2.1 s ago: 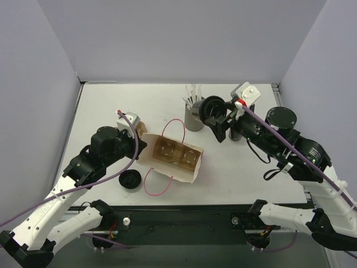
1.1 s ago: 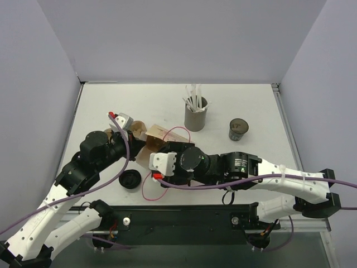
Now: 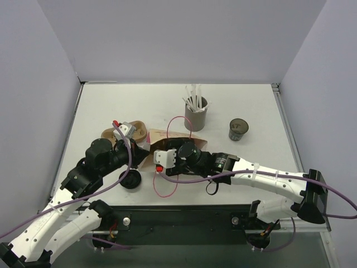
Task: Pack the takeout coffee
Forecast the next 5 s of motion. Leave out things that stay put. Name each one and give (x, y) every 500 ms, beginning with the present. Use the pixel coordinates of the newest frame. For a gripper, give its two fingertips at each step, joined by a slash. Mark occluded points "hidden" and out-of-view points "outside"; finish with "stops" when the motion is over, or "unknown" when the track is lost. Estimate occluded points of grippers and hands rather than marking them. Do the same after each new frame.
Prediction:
robot's left gripper: (149, 151)/(149, 151) (149, 152)/(149, 152) (148, 155)/(148, 155) (151, 158)/(151, 158) (152, 159)/(152, 159) (154, 159)/(154, 159) (156, 158)/(156, 158) stops
robot's right gripper: (175, 158)/(177, 142) (176, 154)/(177, 139) (180, 159)/(179, 144) (180, 159)/(180, 145) (183, 159)/(183, 144) (187, 161)/(186, 147) (190, 160)/(189, 146) (190, 158)/(190, 144) (189, 156)/(189, 142) stops

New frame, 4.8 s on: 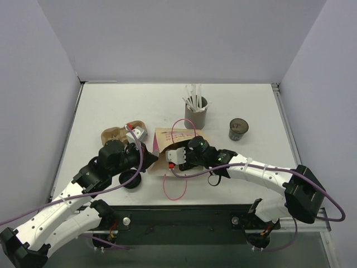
robot's left gripper: (157, 157)/(157, 157) (157, 157)/(157, 157) (158, 157)/(158, 157) (158, 157)/(158, 157) (158, 157)/(158, 157) (158, 157)/(158, 157) (159, 153)/(159, 153) (159, 151)/(159, 151) (159, 149)/(159, 149) stops
robot's right gripper: (189, 154)/(188, 140) (189, 154)/(189, 139) (189, 155)/(189, 139) (189, 154)/(189, 139) (187, 150)/(188, 137) (187, 150)/(188, 137) (187, 153)/(189, 134) (191, 157)/(193, 138) stops

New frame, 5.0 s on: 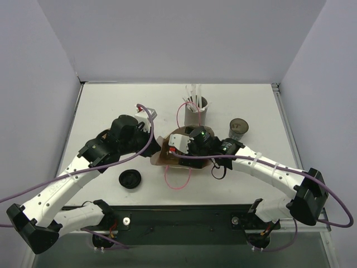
paper bag with pink handles: (182, 147) (182, 146) (182, 141) (182, 139) stops
white wrapped straw: (201, 112) (201, 112) (201, 112) hidden (201, 112) (201, 112) (201, 112) (201, 112) (204, 109) (201, 108) (198, 106)
robot's left gripper: (160, 148)/(160, 148) (160, 147)/(161, 147) (156, 133)/(165, 135) (149, 118)/(161, 120) (130, 115)/(151, 119) (124, 125)/(145, 125) (128, 128)/(148, 126) (131, 129)/(151, 127) (131, 129)/(151, 127) (129, 126)/(151, 126) (127, 125)/(149, 127)
robot's right gripper: (191, 157)/(195, 139) (189, 150)/(194, 134) (186, 136)/(194, 121) (183, 123)/(193, 111) (202, 83)/(215, 80) (206, 90)/(215, 91) (207, 98)/(215, 99) (207, 102)/(211, 103) (212, 99)/(212, 99) (231, 81)/(231, 81) (231, 76)/(231, 76)

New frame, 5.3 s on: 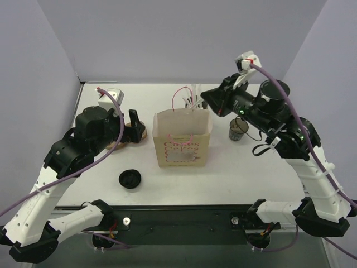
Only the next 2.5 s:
white wrapped straw: (196, 104) (171, 118) hidden hidden hidden hidden
robot's left gripper: (122, 123)/(144, 126) (115, 124)/(138, 127) (117, 124)/(139, 128) (128, 126)/(146, 131) (130, 130)/(147, 135) (130, 130)/(147, 136)
robot's right gripper: (203, 92)/(203, 92) (162, 115)/(163, 114) (168, 116)/(190, 107) (217, 128)/(240, 128) (219, 132)/(241, 134) (217, 132)/(238, 134)

